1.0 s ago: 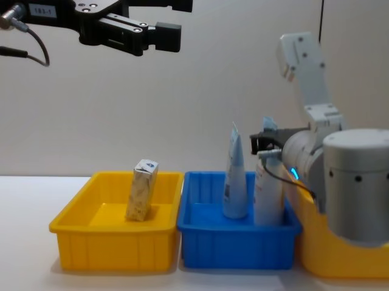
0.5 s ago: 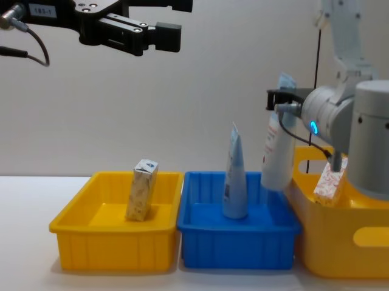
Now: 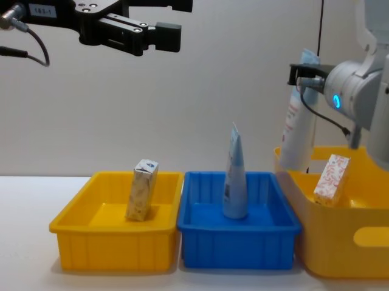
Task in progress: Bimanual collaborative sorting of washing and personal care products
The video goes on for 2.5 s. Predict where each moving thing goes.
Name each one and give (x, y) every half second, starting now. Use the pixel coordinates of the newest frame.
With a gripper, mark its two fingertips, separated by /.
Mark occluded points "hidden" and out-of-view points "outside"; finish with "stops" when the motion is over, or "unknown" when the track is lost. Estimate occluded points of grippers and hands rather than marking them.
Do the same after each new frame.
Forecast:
white and light blue tube with red print: (300, 116) (327, 115) (348, 127) (354, 154) (351, 177) (348, 199)
right gripper: (298, 73)/(311, 72) (324, 72)/(337, 72) (341, 85)/(354, 84) (340, 108)/(357, 106) (332, 116)/(358, 112) (323, 123)/(358, 118)

